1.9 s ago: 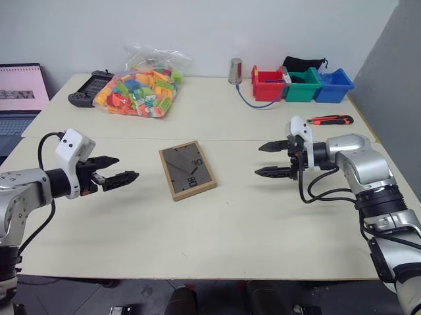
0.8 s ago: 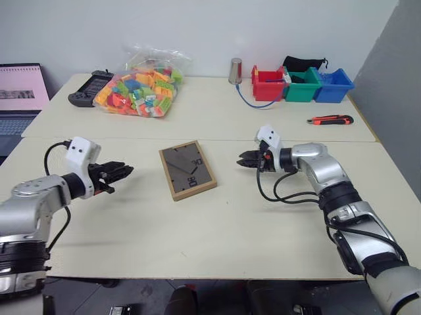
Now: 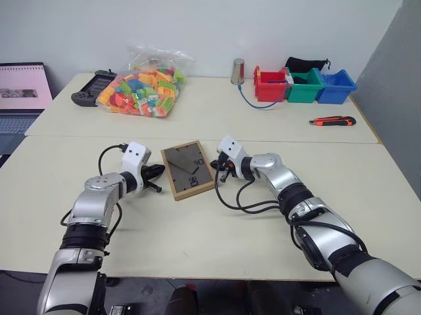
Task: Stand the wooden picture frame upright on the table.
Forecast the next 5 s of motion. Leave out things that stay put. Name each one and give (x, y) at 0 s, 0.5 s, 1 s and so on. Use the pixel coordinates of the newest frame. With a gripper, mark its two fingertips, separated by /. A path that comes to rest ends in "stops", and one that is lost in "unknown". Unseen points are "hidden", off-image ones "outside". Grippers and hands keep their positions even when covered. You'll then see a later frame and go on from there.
wooden picture frame: (188, 170) (201, 174) (208, 182) (209, 186) (208, 187) (208, 187) (208, 187) (208, 187) (201, 186) stops
left gripper: (164, 167)/(164, 169) (177, 174)/(178, 177) (186, 180)/(186, 183) (188, 181)/(188, 184) (173, 186)/(173, 188) (161, 172)/(163, 173) (173, 177)/(174, 178) (186, 182)/(183, 185) (192, 183)/(185, 189) (196, 180)/(189, 187) (199, 187)/(192, 193)
right gripper: (210, 163)/(210, 165) (222, 169)/(222, 171) (231, 180)/(231, 182) (232, 186)/(232, 188) (245, 187)/(245, 188) (253, 176)/(253, 178) (250, 175)/(250, 177) (235, 182)/(235, 183) (223, 181)/(223, 183) (219, 180)/(219, 182) (218, 178)/(218, 180)

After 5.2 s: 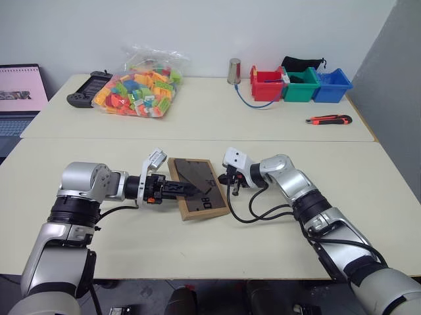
wooden picture frame: (198, 188) (196, 187) (196, 186) (194, 187) (205, 197) (205, 199) (210, 196) (170, 164) (185, 158) (189, 158) (192, 160)
left gripper: (201, 190)/(193, 195) (201, 190)/(194, 195) (200, 188)/(193, 193) (204, 188)/(197, 192) (206, 200)/(199, 206) (215, 201)/(208, 207) (216, 205)/(209, 210) (176, 177)/(171, 182) (188, 174)/(182, 179) (191, 175)/(185, 179) (192, 177)/(187, 181)
right gripper: (217, 178)/(217, 180) (216, 177)/(216, 179) (215, 177)/(215, 179) (216, 177)/(216, 179) (218, 177)/(218, 179) (217, 177)/(217, 179) (219, 177)/(219, 179) (251, 158)/(251, 160) (210, 145)/(210, 159) (199, 145)/(198, 167) (201, 144)/(199, 170)

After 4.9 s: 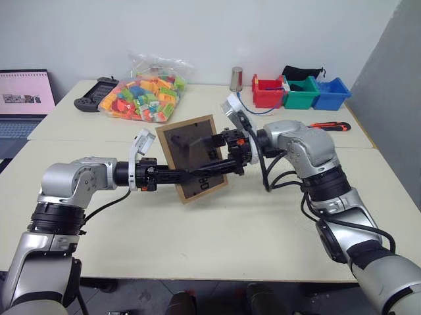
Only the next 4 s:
wooden picture frame: (192, 159) (191, 164) (195, 159) (199, 162) (203, 167) (208, 173) (212, 179) (215, 168) (212, 129)
left gripper: (193, 176)/(187, 180) (191, 180)/(185, 183) (194, 177)/(188, 176) (197, 177)/(191, 181) (201, 179)/(195, 184) (204, 182)/(197, 188) (207, 185)/(200, 191) (185, 175)/(185, 183) (144, 158)/(164, 169)
right gripper: (191, 146)/(189, 173) (240, 139)/(238, 157) (243, 138)/(240, 150) (236, 127)/(231, 143) (236, 161)/(237, 135) (229, 162)/(228, 145) (222, 164)/(219, 154) (221, 158)/(216, 156) (220, 141)/(212, 146)

